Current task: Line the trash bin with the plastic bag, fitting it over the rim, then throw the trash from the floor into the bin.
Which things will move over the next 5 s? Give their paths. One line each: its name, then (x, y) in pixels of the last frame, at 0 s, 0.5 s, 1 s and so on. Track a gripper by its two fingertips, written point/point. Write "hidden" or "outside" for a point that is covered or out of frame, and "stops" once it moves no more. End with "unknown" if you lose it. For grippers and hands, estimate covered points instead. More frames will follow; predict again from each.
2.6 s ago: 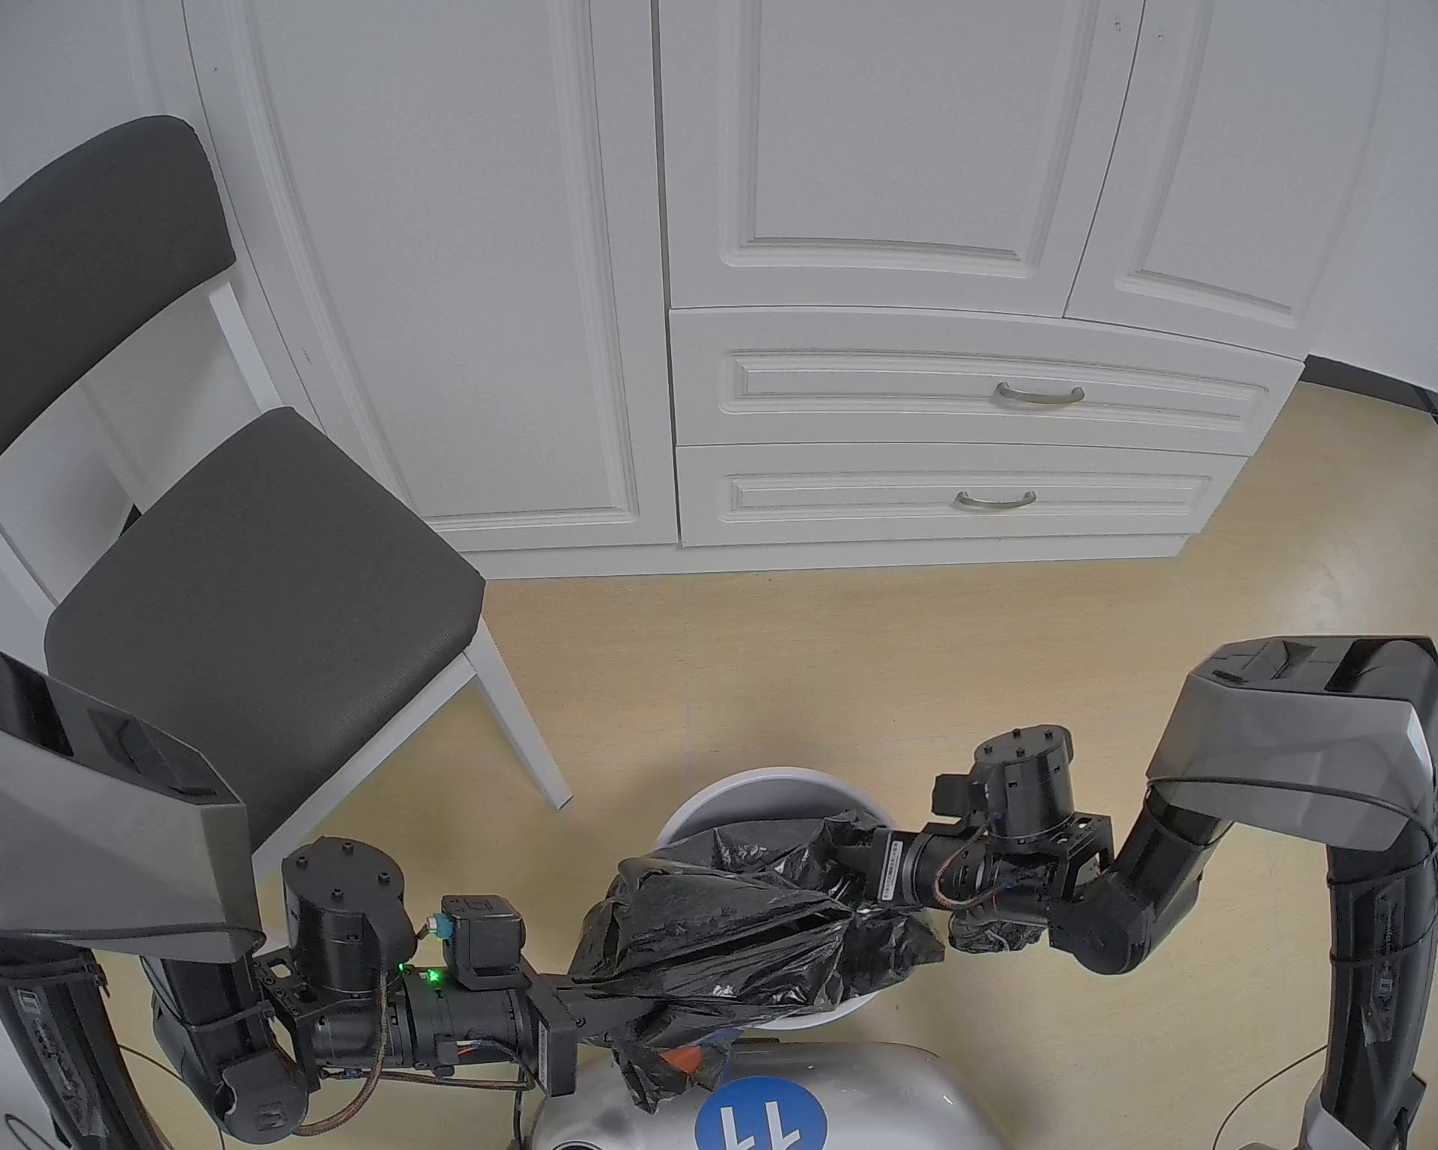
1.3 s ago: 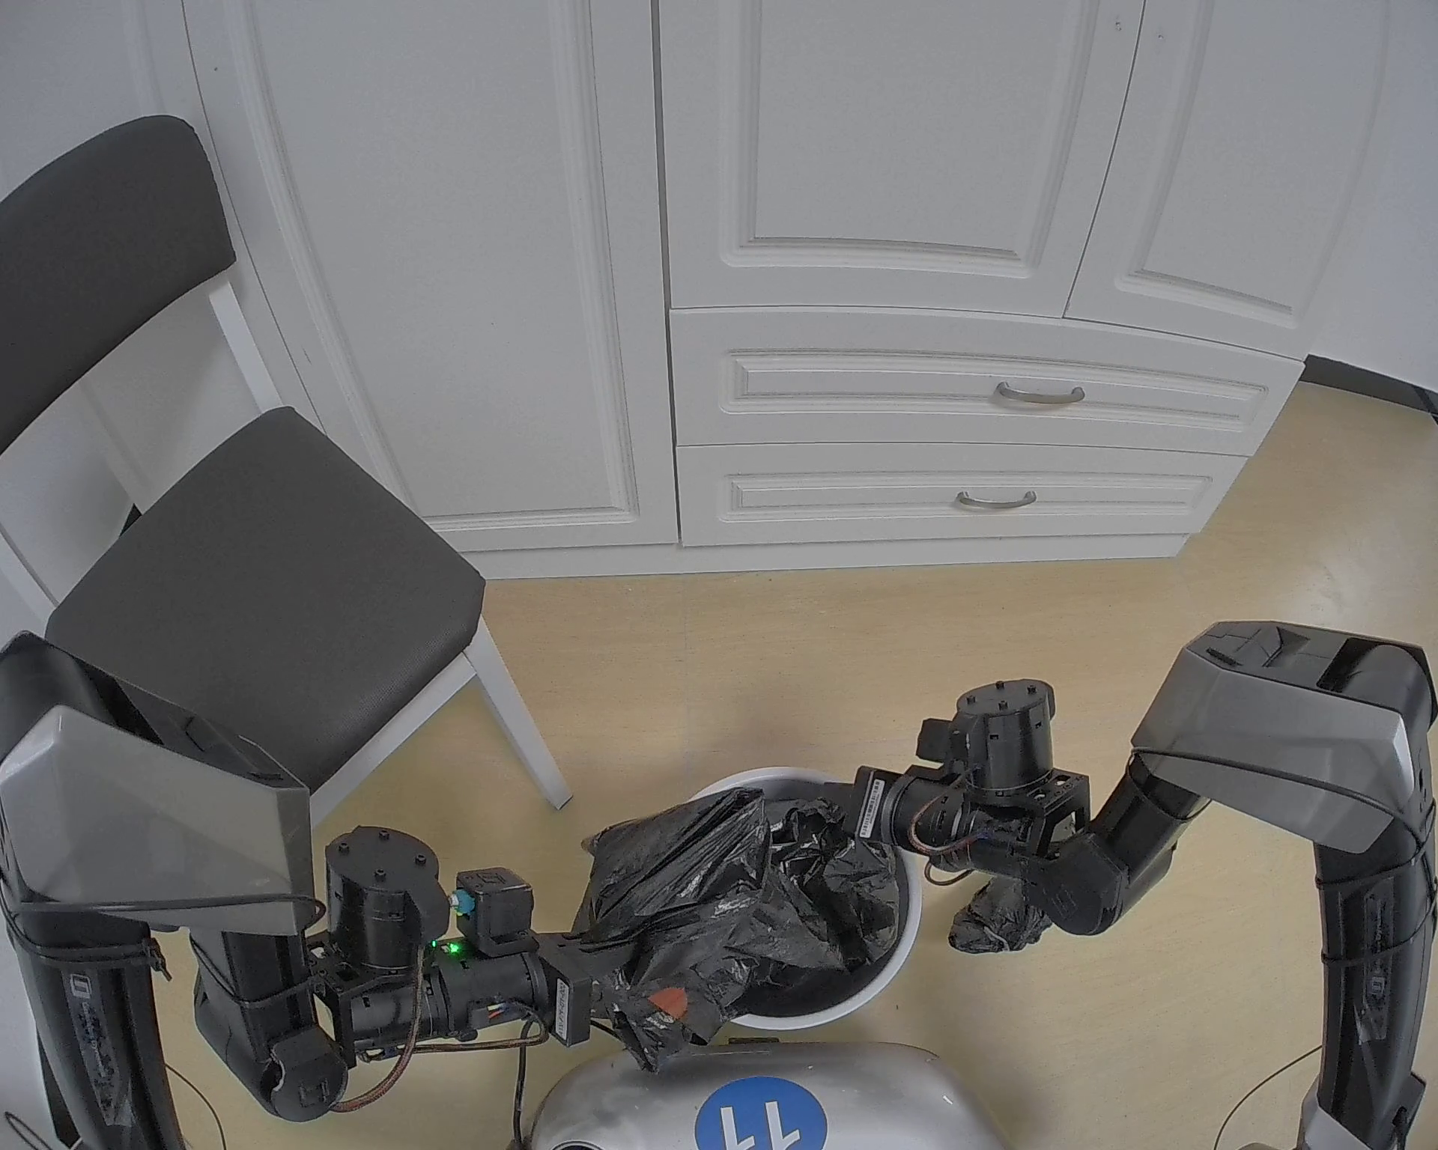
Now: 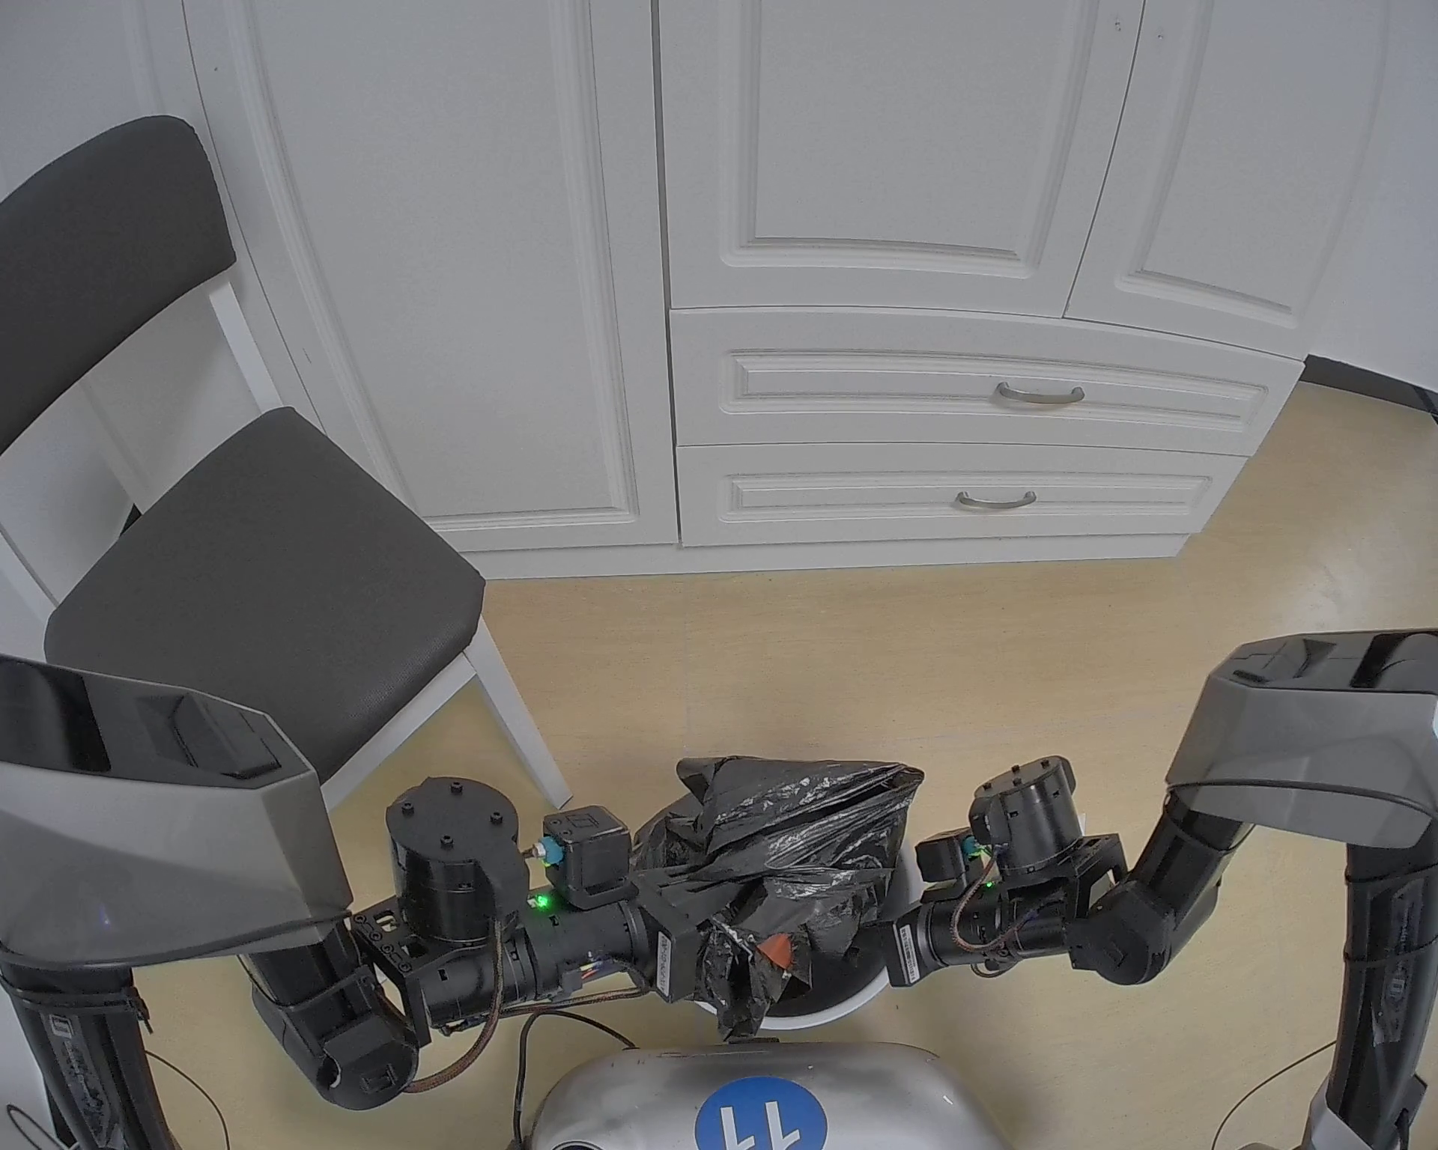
black plastic bag: (771, 878) (779, 881) (788, 881) (797, 876) (803, 876) (807, 880) (812, 874) (813, 868) (812, 862) (804, 857) (793, 850)
white trash bin: (789, 898) (786, 897) (792, 893) (819, 890) (841, 899) (843, 911) (845, 914) (845, 914) (845, 914) (836, 911) (815, 904)
robot's left gripper: (741, 877)/(746, 880) (766, 898)/(771, 902) (758, 885)/(764, 888) (755, 890)/(761, 892) (760, 895)/(765, 897) (772, 897)/(777, 899) (785, 887)/(790, 889) (787, 876)/(793, 878) (786, 866)/(791, 868) (781, 864)/(787, 866) (772, 855)/(778, 857)
robot's right gripper: (847, 937)/(850, 935) (871, 896)/(874, 895) (878, 871)/(882, 869) (872, 802)/(876, 801) (851, 767)/(855, 767) (915, 772)/(919, 773) (1021, 830)/(1024, 829) (979, 915)/(982, 913) (953, 835)/(956, 835) (981, 901)/(984, 899) (945, 894)/(948, 892)

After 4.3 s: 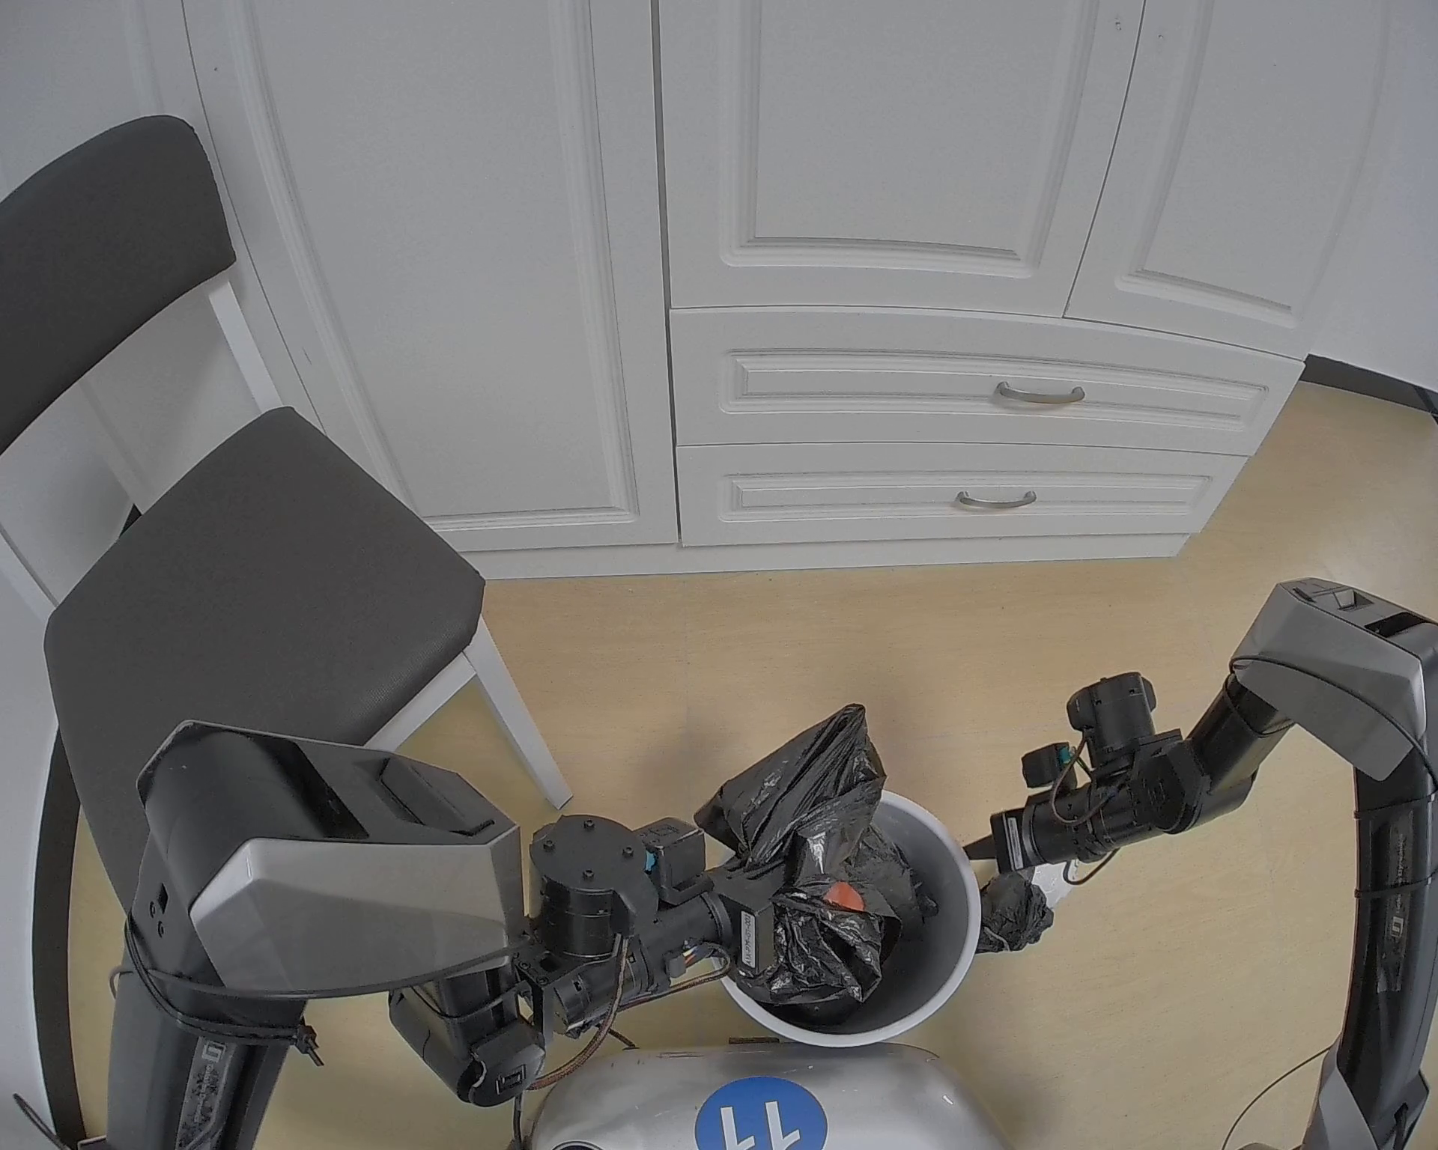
black plastic bag: (809, 860) (798, 853) (790, 844) (796, 829) (799, 820) (795, 811) (792, 791) (805, 783) (837, 774) (842, 745) (841, 757)
white trash bin: (845, 914) (824, 907) (810, 896) (825, 875) (830, 861) (817, 849) (805, 823) (816, 793) stops
robot's left gripper: (783, 864)/(789, 867) (773, 858)/(779, 860) (763, 844)/(769, 846) (779, 824)/(786, 826) (779, 828)/(785, 829) (778, 828)/(784, 829) (777, 800)/(783, 800) (790, 821)/(796, 823) (835, 787)/(840, 790) (853, 683)/(858, 687) (831, 721)/(896, 762)
robot's right gripper: (961, 854)/(964, 853) (970, 919)/(973, 917) (921, 843)/(925, 842) (948, 795)/(952, 795) (969, 897)/(971, 895) (920, 893)/(923, 891) (911, 772)/(915, 773) (954, 744)/(958, 744) (1023, 741)/(1026, 739) (1049, 751)/(1052, 748) (1052, 744)/(1054, 741)

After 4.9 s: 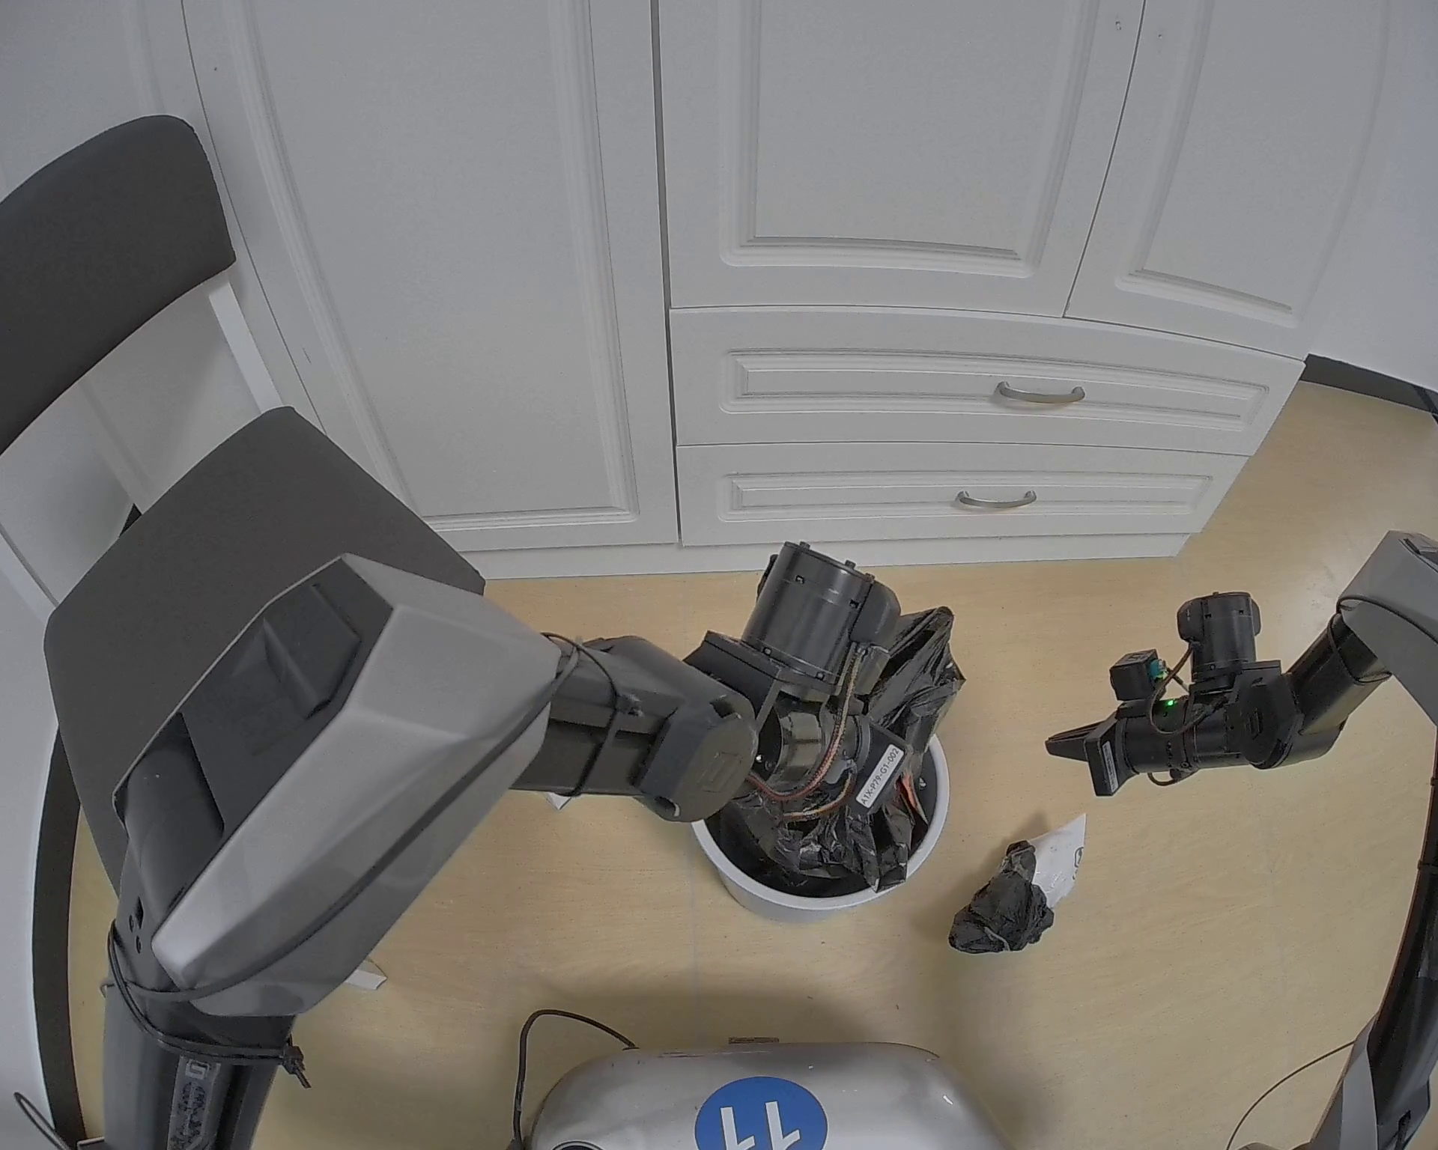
black plastic bag: (845, 757) (826, 757) (819, 756) (817, 759) (818, 766) (825, 750) (865, 735) (862, 745) (851, 750) stops
robot's left gripper: (848, 734)/(873, 750) (795, 696)/(903, 764) (719, 697)/(844, 740) (652, 705)/(782, 744) (639, 705)/(770, 744) (636, 712)/(767, 752) (685, 675)/(812, 718) (774, 623)/(885, 676) (788, 680)/(864, 723) (802, 683)/(808, 685) (729, 753)/(735, 755)
robot's right gripper: (1051, 747)/(1053, 744) (1028, 732)/(1031, 731) (901, 730)/(906, 731) (824, 749)/(918, 731) (805, 763)/(881, 751) (879, 717)/(883, 717) (959, 687)/(964, 686) (946, 714)/(951, 713) (938, 715)/(943, 714) (950, 717)/(955, 716) (977, 690)/(981, 689)

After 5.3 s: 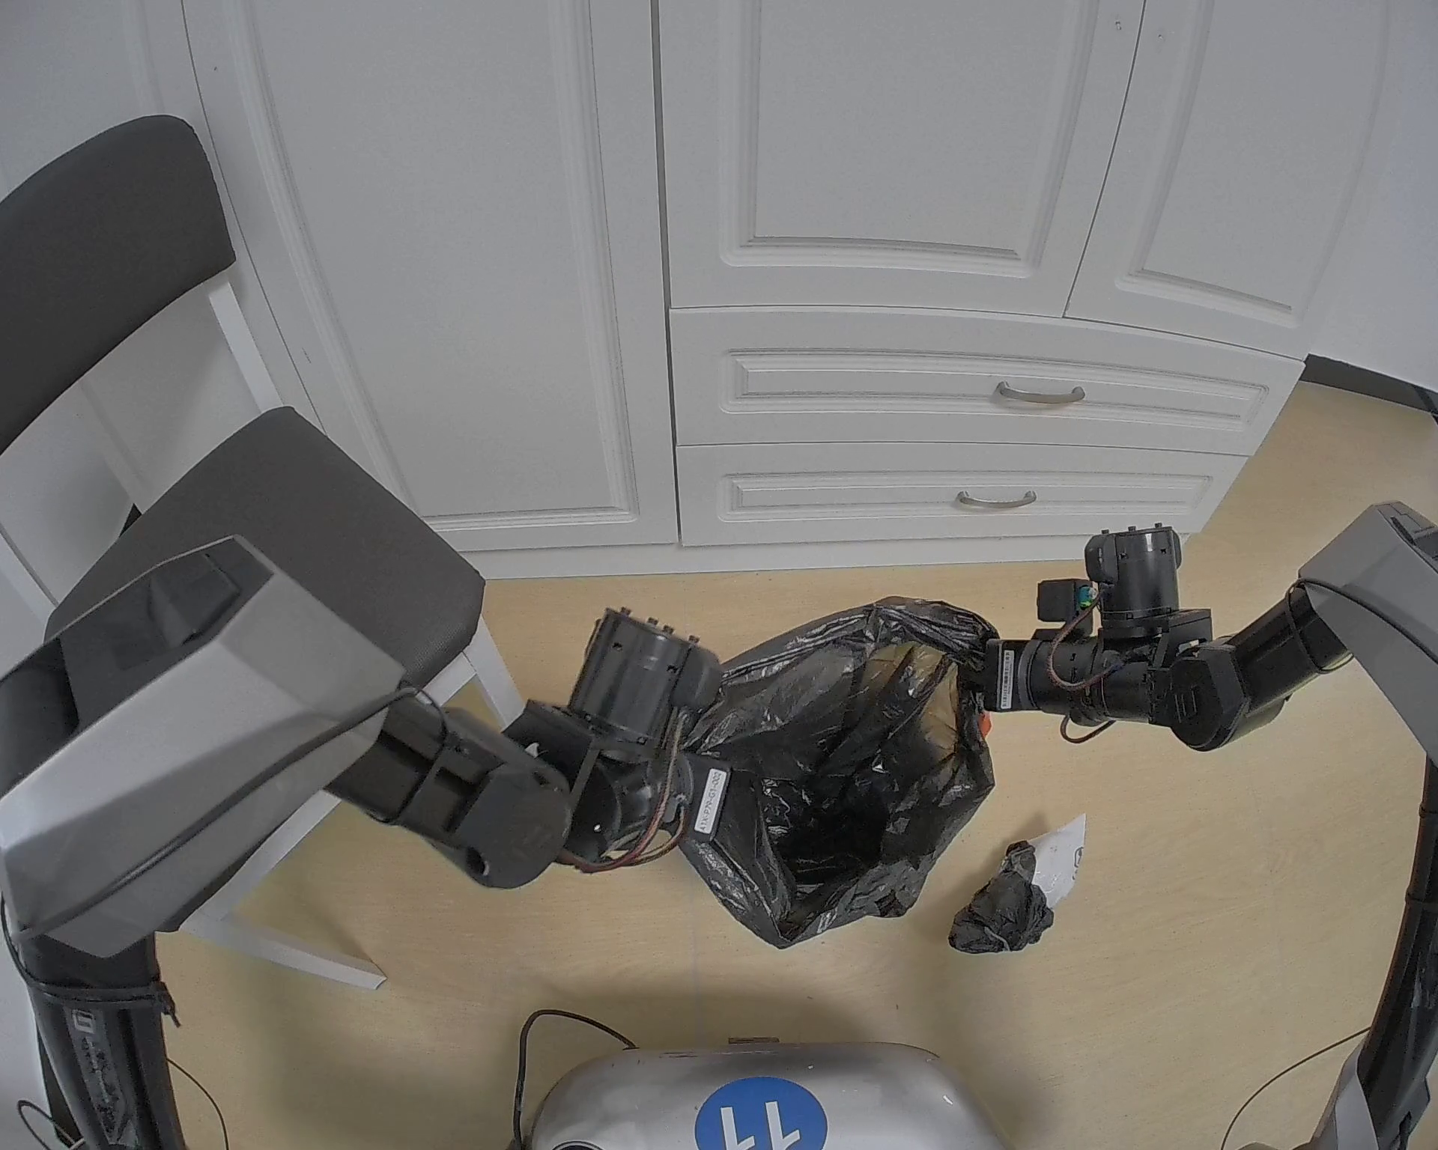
black plastic bag: (836, 768) (816, 804) (816, 830) (817, 852) (822, 853) (818, 843) (807, 822) (803, 802) (804, 783) stops
robot's left gripper: (673, 772)/(680, 774) (644, 823)/(651, 825) (665, 859)/(671, 861) (647, 866)/(653, 868) (670, 835)/(677, 836) (632, 840)/(702, 863) (604, 837)/(717, 874) (599, 806)/(712, 837) (595, 781)/(708, 806) (594, 781)/(709, 807) (664, 785)/(780, 842)
robot's right gripper: (962, 671)/(966, 671) (943, 691)/(948, 691) (990, 739)/(994, 737) (957, 777)/(976, 767) (948, 784)/(1029, 722) (911, 747)/(995, 682) (910, 745)/(976, 701) (877, 652)/(882, 652) (878, 654)/(884, 653) (863, 662)/(957, 636) (822, 784)/(912, 694)

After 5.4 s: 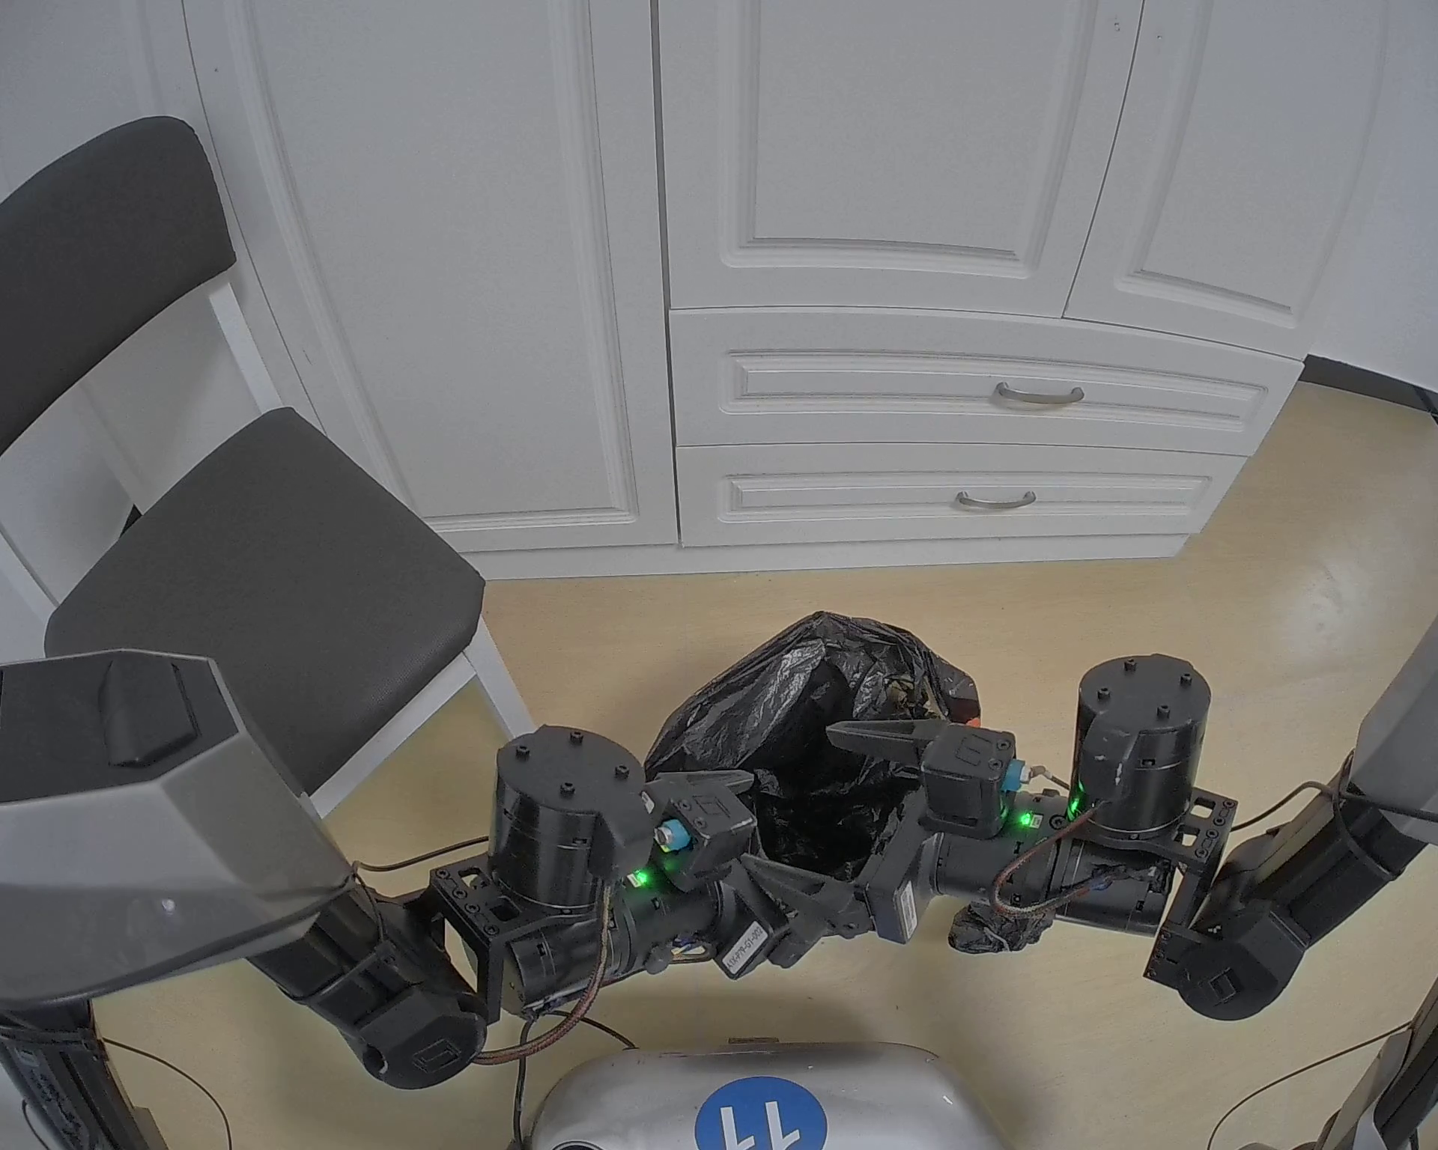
robot's left gripper: (751, 785)/(852, 890) (619, 781)/(710, 888) (499, 771)/(600, 867) (457, 783)/(568, 872) (451, 808)/(561, 891) (427, 815)/(539, 891) (431, 807)/(543, 883) (523, 764)/(635, 829) (601, 731)/(715, 768) (541, 709)/(651, 726) (543, 690)/(650, 700)
robot's right gripper: (712, 894)/(792, 760) (735, 886)/(815, 745) (867, 763)/(972, 718) (981, 669)/(1024, 745) (1011, 686)/(1031, 759) (1013, 704)/(1041, 776) (1021, 728)/(1075, 768) (991, 630)/(1074, 607) (932, 681)/(1021, 642) (931, 680)/(1019, 648) (928, 624)/(1018, 611)

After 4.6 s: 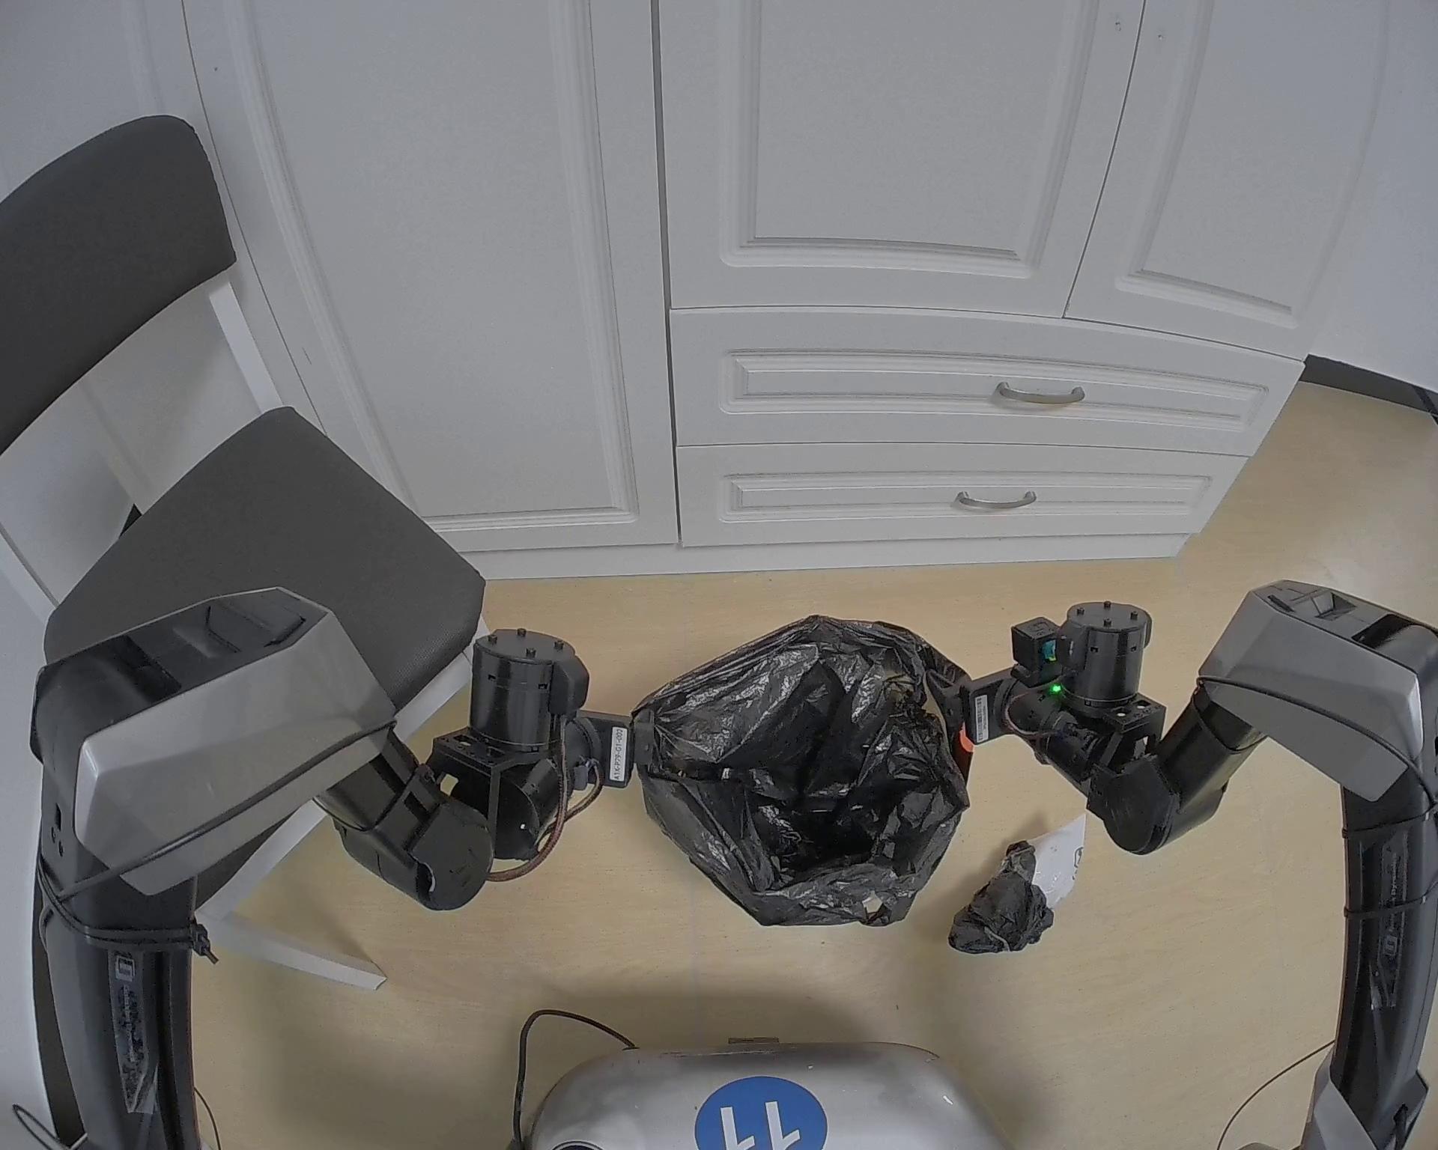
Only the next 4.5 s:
robot's left gripper: (534, 704)/(643, 719) (542, 685)/(649, 693) (545, 698)/(649, 703) (544, 701)/(648, 707) (547, 700)/(650, 705) (543, 704)/(642, 706) (507, 741)/(603, 750) (532, 737)/(633, 747) (532, 716)/(637, 737) (534, 700)/(644, 723)
robot's right gripper: (933, 674)/(1022, 643) (925, 620)/(1014, 610) (946, 613)/(1036, 606) (938, 687)/(1026, 670) (924, 678)/(1009, 674) (920, 684)/(1002, 684) (929, 717)/(1011, 716) (939, 686)/(1023, 686) (952, 658)/(1041, 651) (880, 786)/(973, 740)

